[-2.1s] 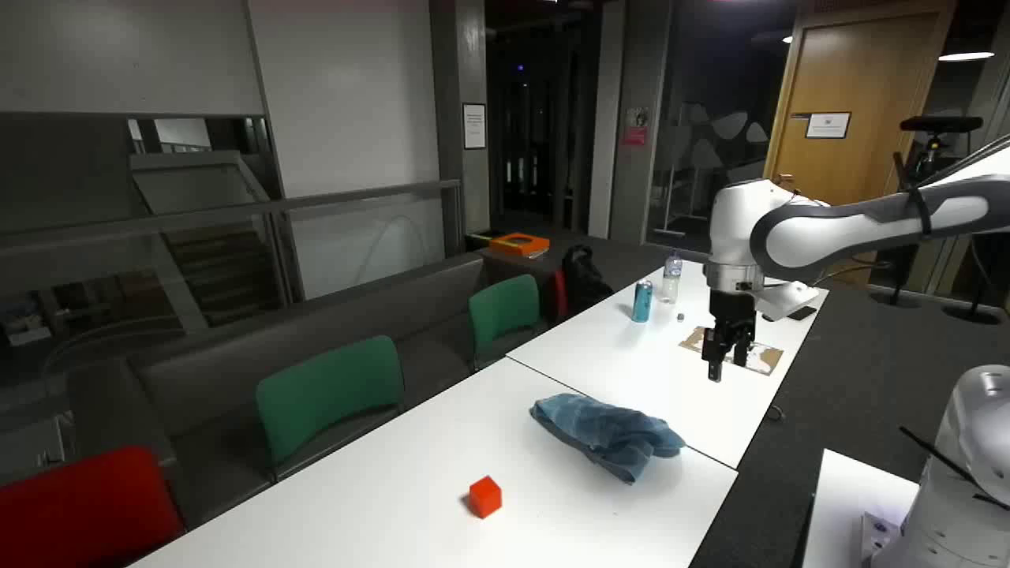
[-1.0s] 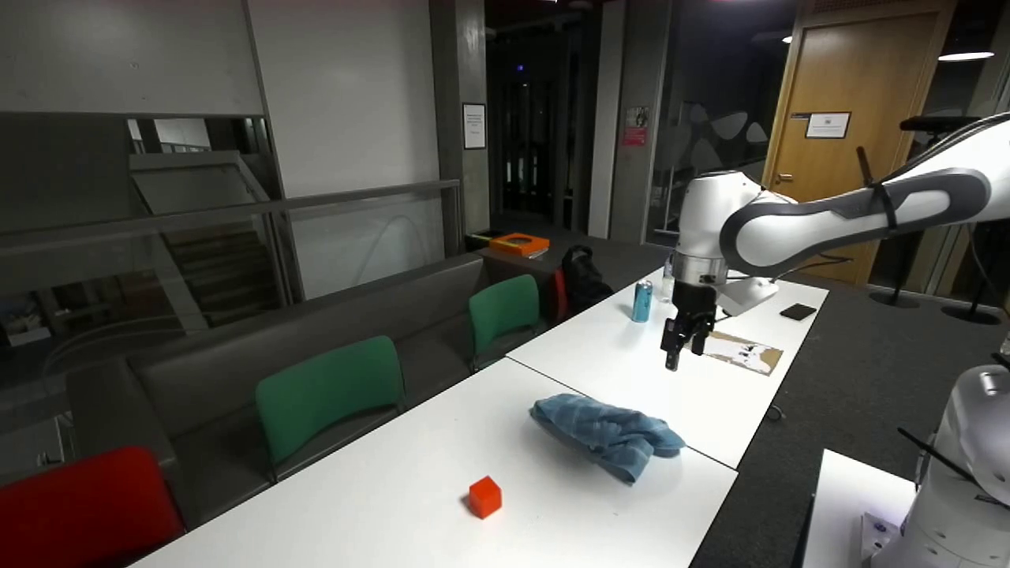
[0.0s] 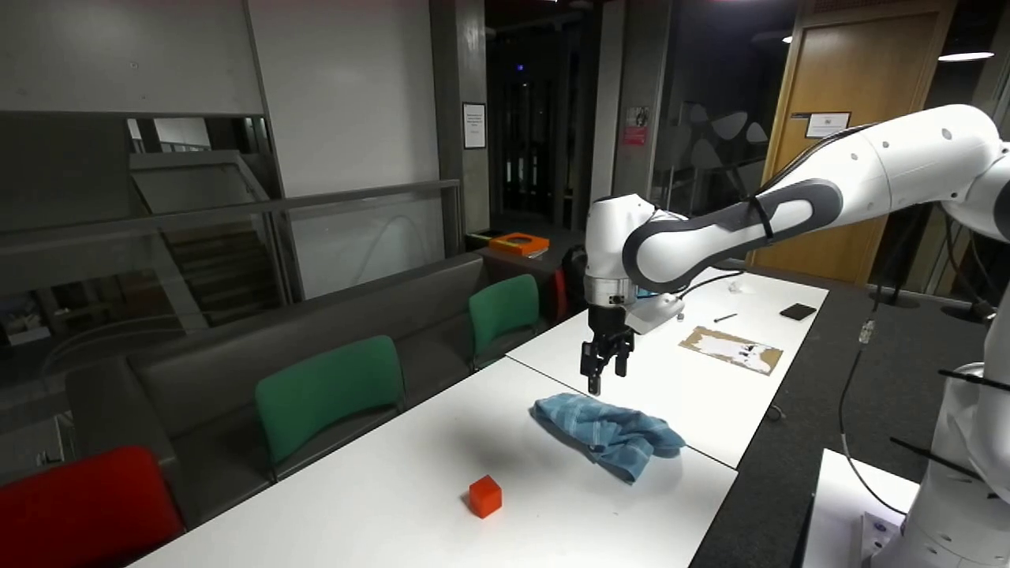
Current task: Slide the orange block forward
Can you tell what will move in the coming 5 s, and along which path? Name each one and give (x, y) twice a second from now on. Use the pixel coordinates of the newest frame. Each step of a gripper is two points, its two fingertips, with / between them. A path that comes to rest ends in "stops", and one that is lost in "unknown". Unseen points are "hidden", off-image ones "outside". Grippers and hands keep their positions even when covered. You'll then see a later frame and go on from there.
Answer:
gripper: (619, 376)/(594, 393) (610, 376)/(593, 400) (562, 384)/(549, 411) (524, 378)/(518, 404) (517, 381)/(510, 406) (503, 384)/(494, 410) (501, 414)/(494, 443) (491, 427)/(485, 457) (490, 426)/(484, 456) (469, 442)/(461, 474) (457, 473)/(454, 492)

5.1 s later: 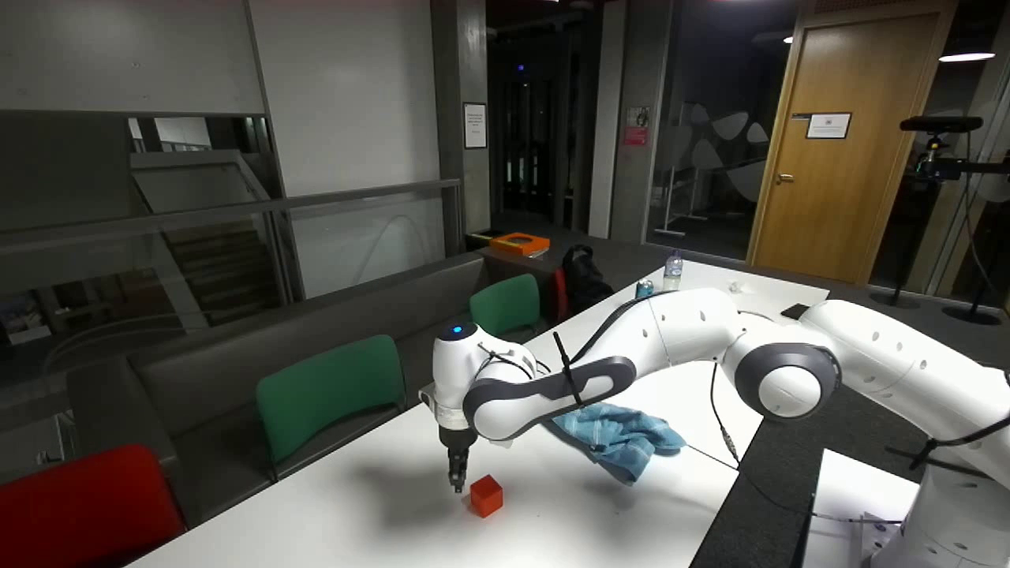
orange block: (486, 497) (486, 497) (486, 497) (486, 497) (490, 497) (495, 498) (505, 500) (539, 505) (563, 508) stops
gripper: (460, 477)/(458, 491) (473, 472)/(473, 473) (464, 460)/(464, 461) (458, 462)/(458, 462) (460, 477)/(460, 478) (460, 481)/(461, 481) (484, 493)/(484, 493) (531, 508)/(532, 508) (546, 507)/(546, 507) (511, 498)/(511, 498) (488, 494)/(488, 495)

